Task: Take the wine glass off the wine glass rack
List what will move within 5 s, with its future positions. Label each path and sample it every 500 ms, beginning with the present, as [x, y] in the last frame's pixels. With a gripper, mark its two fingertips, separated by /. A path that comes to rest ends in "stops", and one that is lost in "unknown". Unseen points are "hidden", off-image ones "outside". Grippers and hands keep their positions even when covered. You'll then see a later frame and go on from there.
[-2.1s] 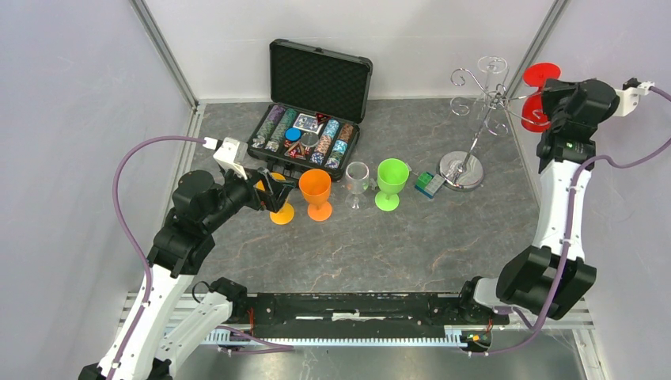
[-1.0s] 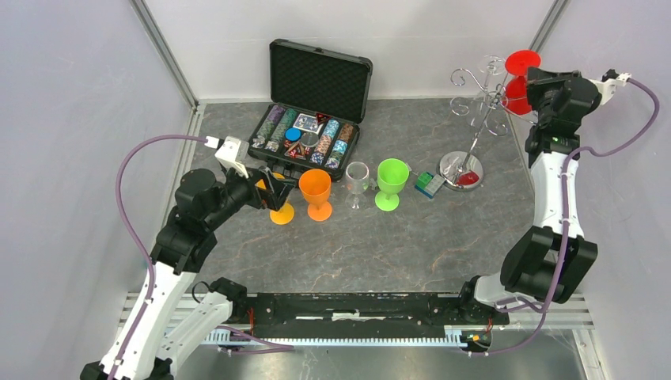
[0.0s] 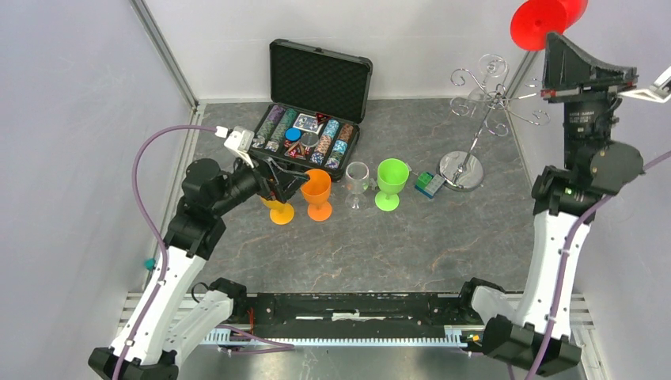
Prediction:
red wine glass: [553, 16] [463, 90] [427, 141] [416, 152] [409, 154] [404, 155] [393, 149] [337, 137] [256, 144] [236, 181] [236, 196]
robot's left gripper: [287, 166]/[308, 175] [301, 156]/[314, 161] [333, 158]/[335, 154] [376, 154]/[378, 146] [386, 150]/[380, 143] [383, 148]/[382, 148] [383, 153]/[383, 153] [342, 128]/[342, 128] [249, 150]/[249, 150] [251, 184]/[251, 184] [250, 192]/[250, 192]
robot's right gripper: [555, 31]/[555, 31] [489, 95]/[489, 95] [460, 147]/[460, 147] [452, 153]/[452, 153] [455, 155]/[455, 155] [453, 157]/[453, 157] [454, 154]/[446, 159] [457, 158]/[454, 166] [458, 163]/[460, 172] stops

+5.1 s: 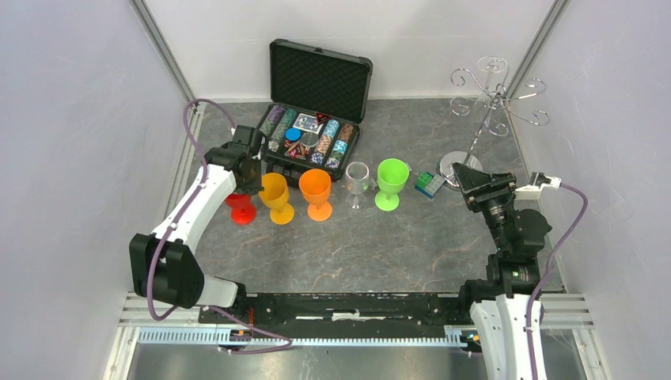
robot's left gripper: [249, 193]/[250, 193] [230, 184]/[251, 182] [231, 165]/[262, 162] [262, 166]/[289, 169] stops
robot's right gripper: [454, 163]/[457, 172] [451, 159]/[456, 169] [462, 122]/[472, 127] [492, 55]/[506, 68] [518, 63]/[526, 73] [505, 70]/[510, 77] [503, 62]/[506, 68] [501, 69]/[505, 76] [500, 66]/[502, 72] [502, 70]/[502, 70] [504, 65]/[504, 65]

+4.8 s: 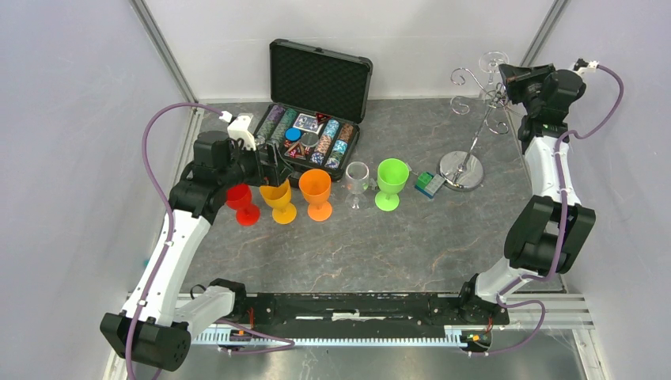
tall clear wine glass: [491, 83] [493, 79] [502, 74] [490, 76] [474, 72] [448, 49] [397, 80] [396, 134] [401, 158] stops
robot's left gripper: [264, 165]/[291, 168] [264, 167]/[290, 170] [263, 167]/[290, 170] [263, 167]/[290, 170] [263, 167]/[290, 170] [263, 166]/[290, 169] [273, 151]/[297, 159] [343, 152]/[353, 187] [393, 153]/[397, 192] [408, 157]/[410, 179] [414, 160]/[414, 161]
robot's right gripper: [503, 67]/[503, 67] [506, 64]/[506, 64] [517, 59]/[517, 59] [510, 64]/[510, 64] [493, 54]/[493, 54] [466, 37]/[466, 37] [421, 69]/[421, 69] [422, 131]/[422, 131] [424, 153]/[424, 153] stops

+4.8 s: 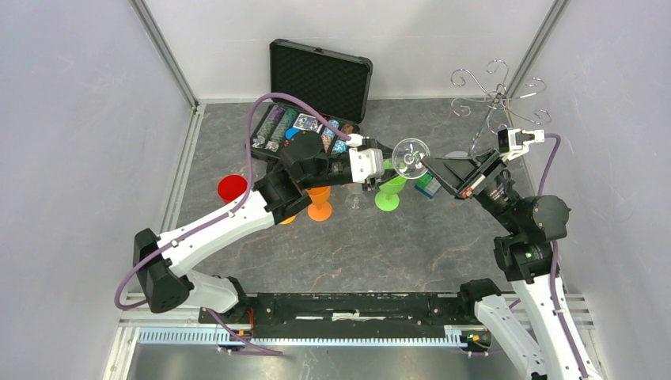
tall clear wine glass: [401, 161] [402, 155] [375, 124] [369, 120] [372, 126] [365, 130] [348, 131] [335, 128] [328, 166] [366, 189] [395, 203]
robot's left gripper: [412, 156]/[414, 168] [412, 154]/[412, 155] [377, 99]/[377, 99] [360, 95]/[360, 95] [356, 97]/[356, 97] [349, 103]/[349, 103] [324, 113]/[330, 122] [295, 149]/[312, 163] [216, 151]/[233, 178] [238, 155]/[263, 175] [243, 157]/[270, 174]
robot's right gripper: [423, 156]/[423, 156] [428, 157]/[421, 158] [420, 168]/[418, 172] [424, 155]/[417, 152] [408, 158]/[403, 155] [395, 153]/[395, 153] [373, 153]/[373, 153] [357, 143]/[357, 143] [347, 183]/[347, 183] [385, 218]/[385, 218] [409, 216]/[409, 216]

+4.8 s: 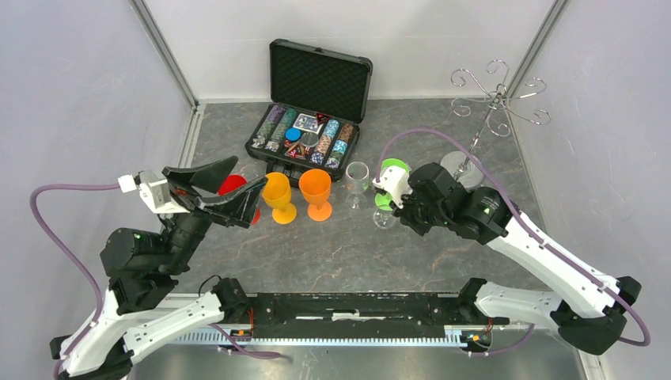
tall clear wine glass: [392, 205] [400, 198] [409, 192] [415, 193] [420, 191] [426, 183] [432, 178] [443, 183] [446, 189] stops
robot's left gripper: [240, 156]/[267, 174] [243, 158]/[271, 172] [237, 161]/[266, 175] [235, 161]/[263, 173] [234, 161]/[263, 173] [233, 160]/[262, 171] [232, 160]/[262, 171] [232, 160]/[262, 171] [232, 160]/[262, 171] [234, 160]/[263, 170] [220, 163]/[252, 171]
robot's right gripper: [403, 219]/[403, 219] [421, 213]/[421, 213] [429, 207]/[429, 206] [424, 207]/[425, 206] [422, 208]/[427, 204] [428, 192]/[428, 192] [427, 183]/[432, 180] [432, 180]/[438, 177] [435, 181]/[443, 176] [445, 183]/[456, 179] [447, 164]/[466, 156]

